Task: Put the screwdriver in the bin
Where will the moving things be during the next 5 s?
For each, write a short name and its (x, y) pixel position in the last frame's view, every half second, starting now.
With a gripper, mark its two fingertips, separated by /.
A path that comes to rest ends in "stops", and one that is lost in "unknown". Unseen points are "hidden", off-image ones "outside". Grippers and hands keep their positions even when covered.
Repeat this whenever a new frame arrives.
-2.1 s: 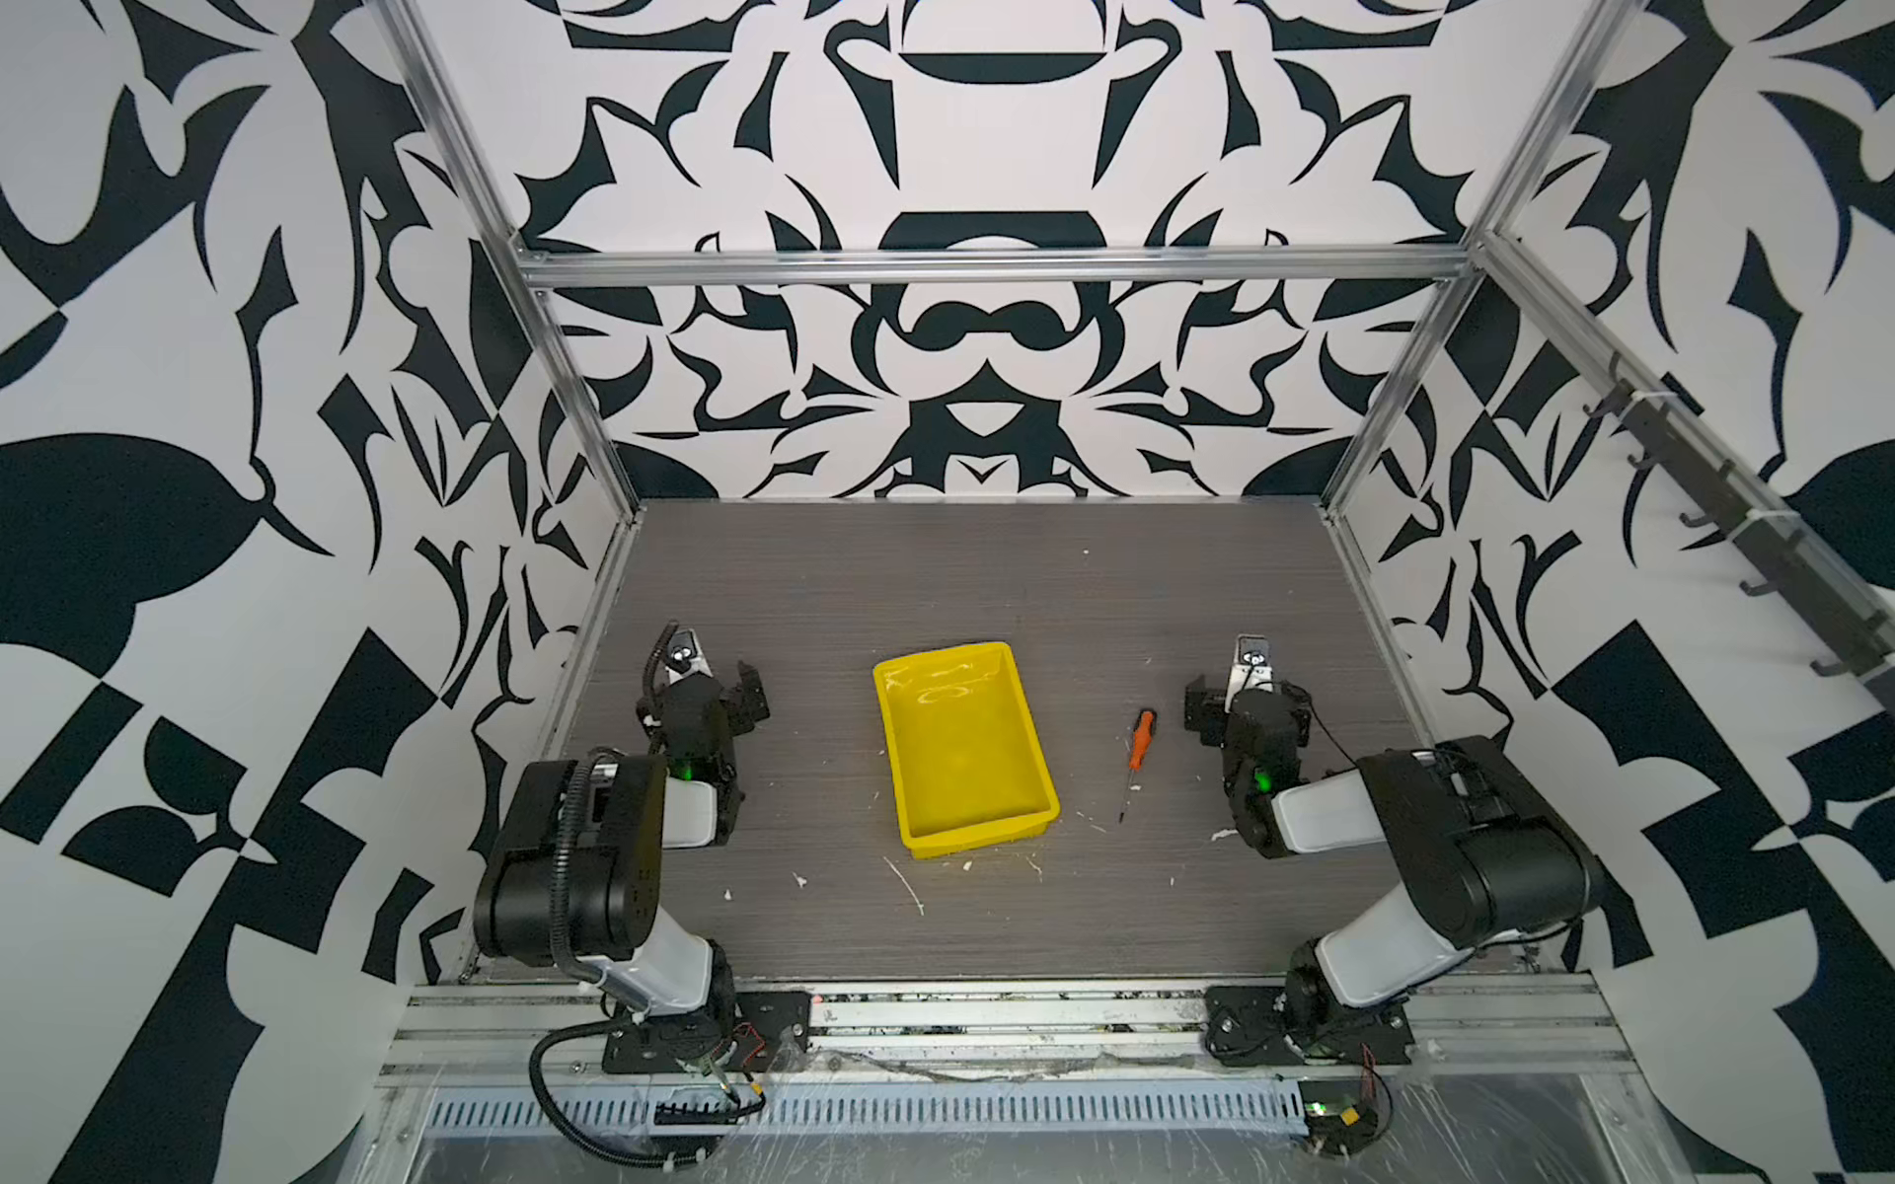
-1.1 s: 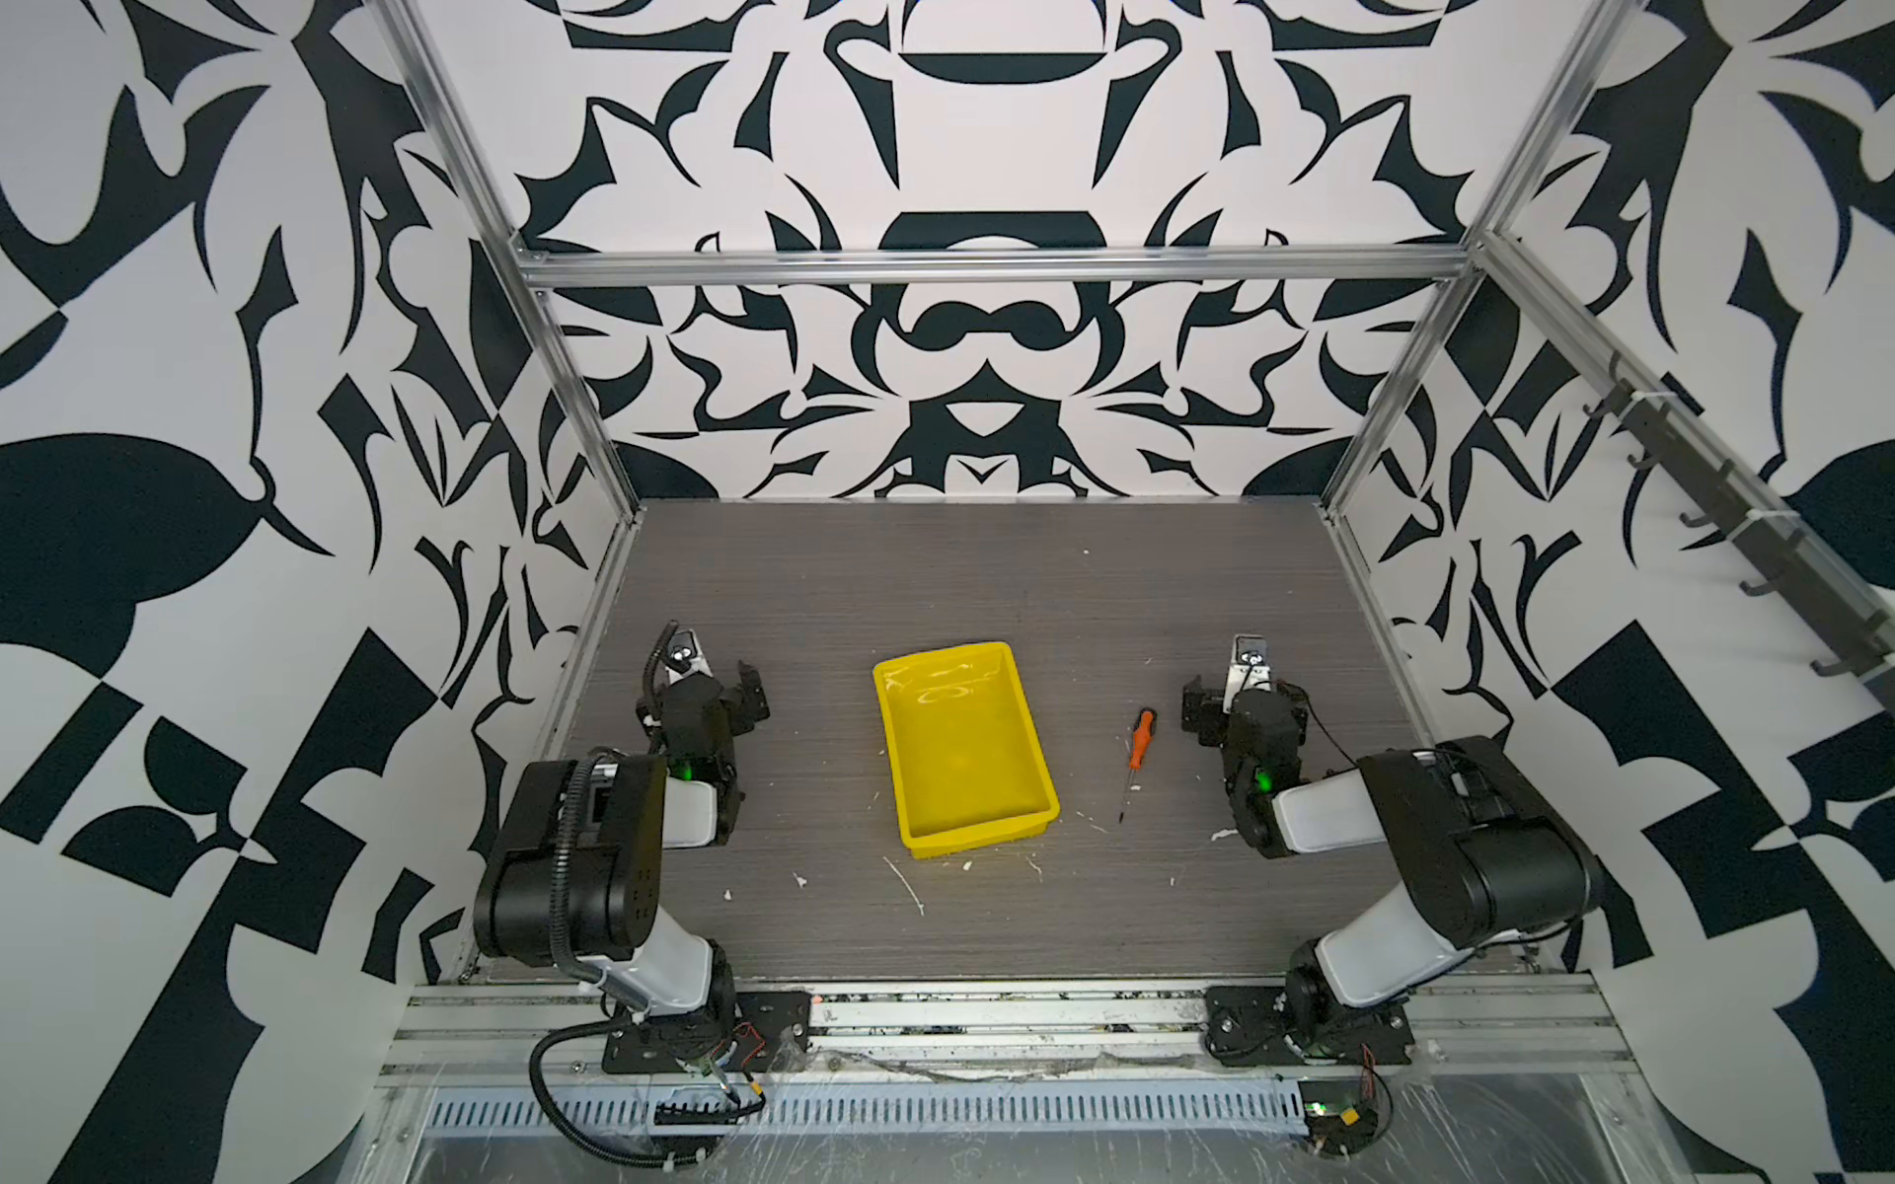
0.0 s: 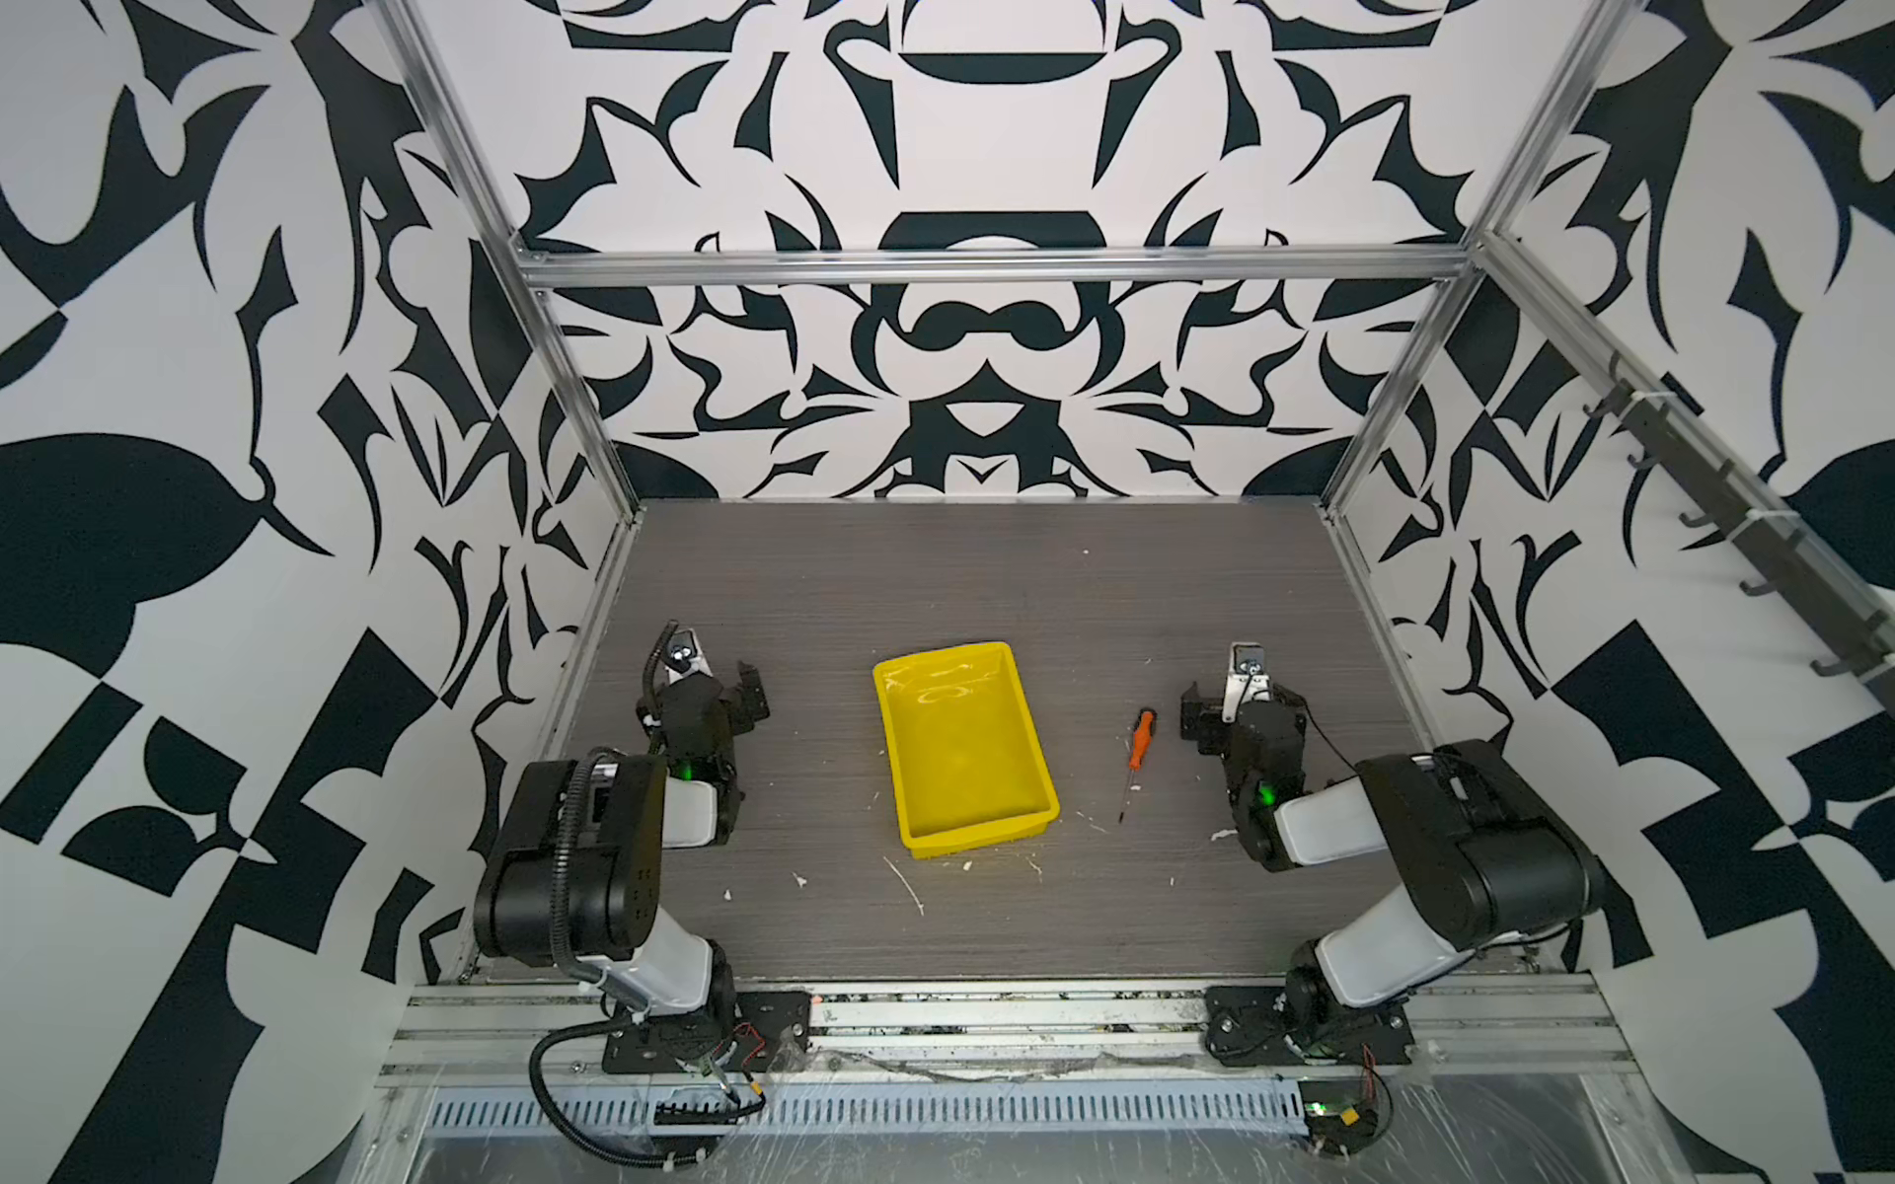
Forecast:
orange-handled screwdriver: (1137, 761) (1137, 761) (1137, 761) (1137, 761) (1137, 761) (1137, 761) (1137, 761) (1137, 761) (1142, 762) (1149, 762) (1100, 692)
left gripper: (669, 672)/(743, 663) (669, 672)/(743, 663) (699, 648)/(779, 645) (814, 599)/(897, 594) (865, 613)/(936, 609) (870, 647)/(925, 642) (865, 669)/(906, 660) (862, 691)/(892, 679) (874, 698)/(904, 689) stops
right gripper: (1193, 684)/(1279, 687) (1146, 616)/(1247, 619) (1134, 663)/(1223, 663) (1126, 674)/(1213, 674) (1158, 718)/(1226, 731) (1156, 744)/(1215, 764) (1113, 755)/(1179, 770) (1122, 752)/(1162, 759) (1133, 750)/(1156, 753) (1137, 744)/(1161, 747) (1088, 677)/(1112, 680)

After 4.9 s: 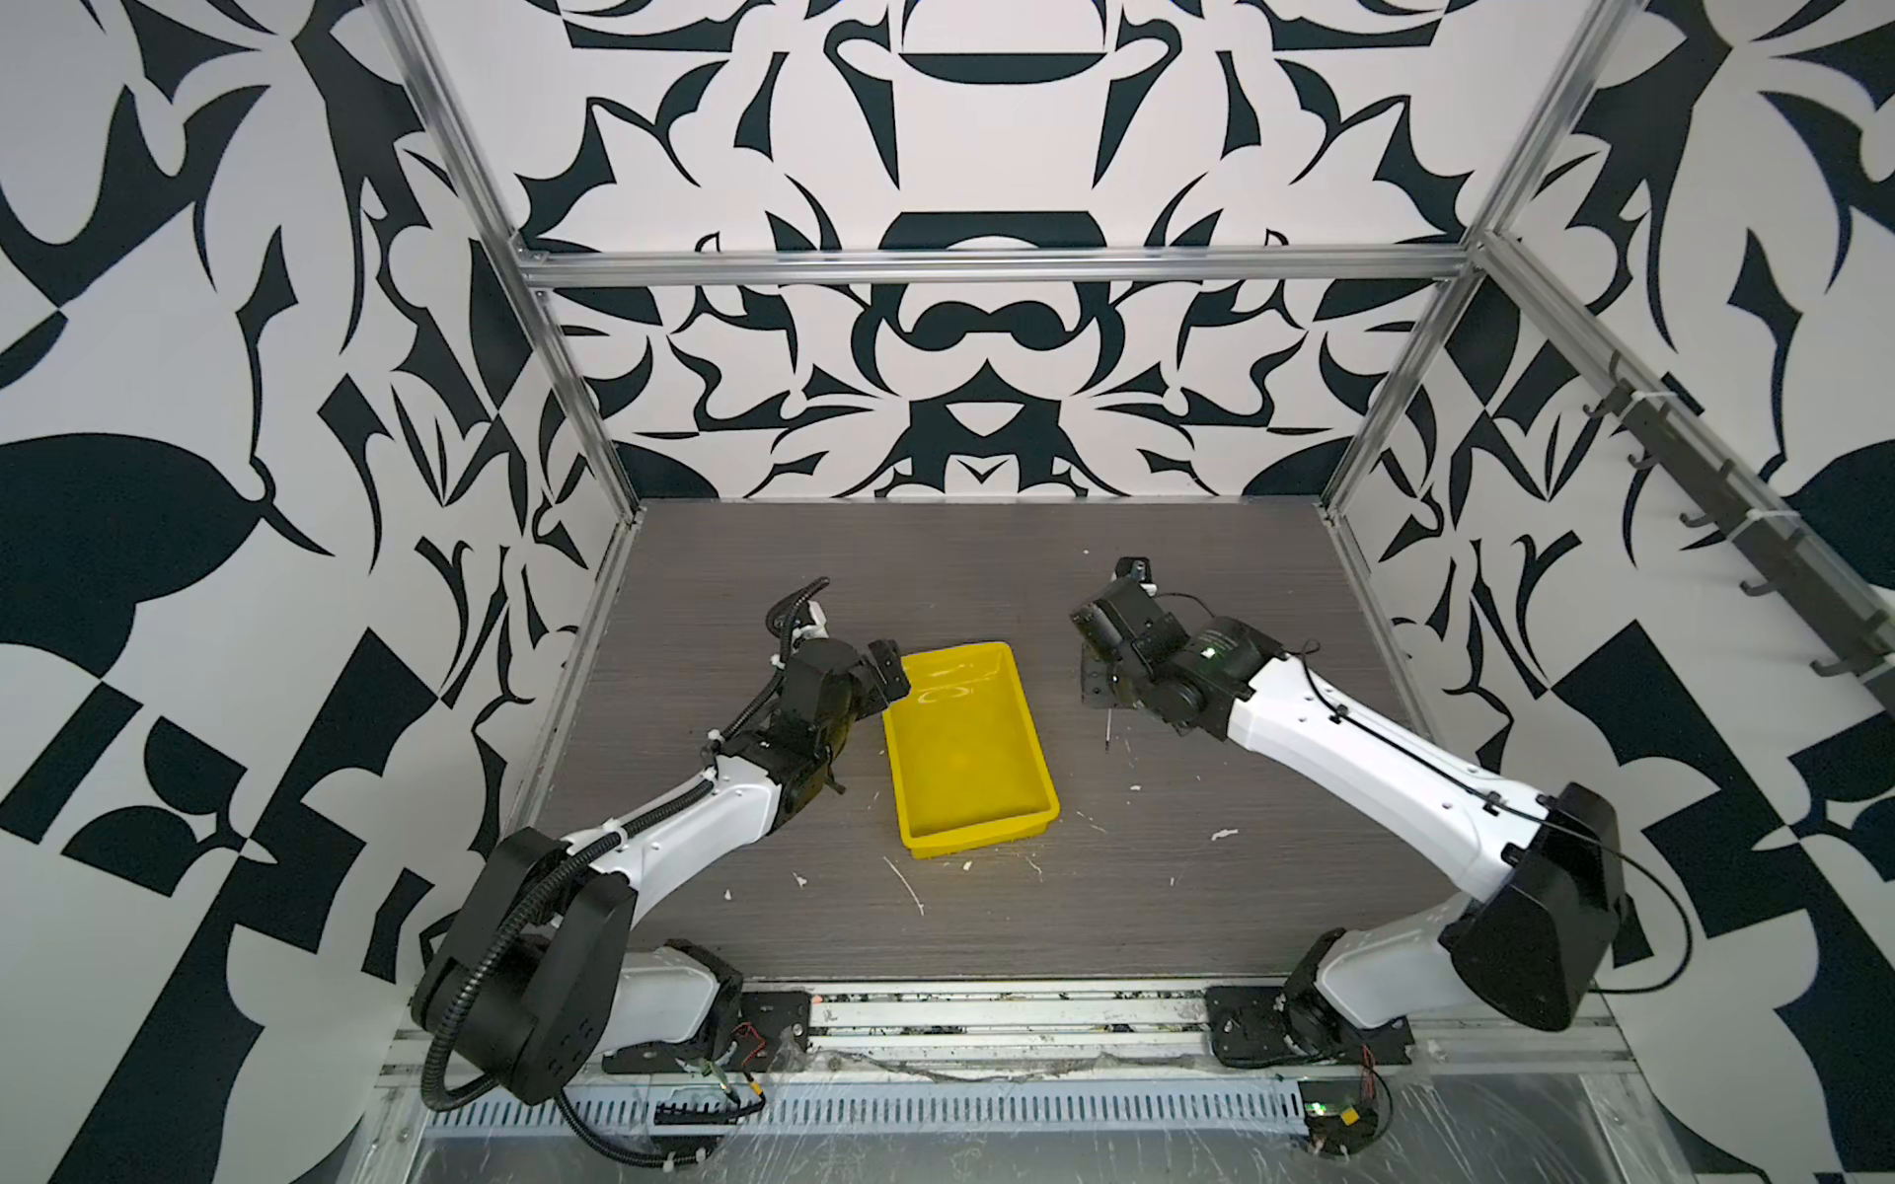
orange-handled screwdriver: (1113, 690) (1012, 708) (967, 732) (945, 750) (924, 764) stops
left gripper: (882, 699)/(900, 693) (882, 699)/(897, 693) (882, 699)/(897, 693) (879, 696)/(894, 690) (879, 696)/(894, 690) (879, 696)/(894, 690) (879, 696)/(894, 690) (827, 681)/(869, 679) (766, 665)/(839, 668) (679, 692)/(763, 687) (670, 666)/(748, 655)
right gripper: (1102, 675)/(1125, 678) (1000, 693)/(1023, 696) (955, 715)/(978, 718) (955, 723)/(987, 728) (1003, 721)/(1058, 723) (1111, 727)/(1196, 704) (1175, 685)/(1260, 670) (1187, 681)/(1269, 676) stops

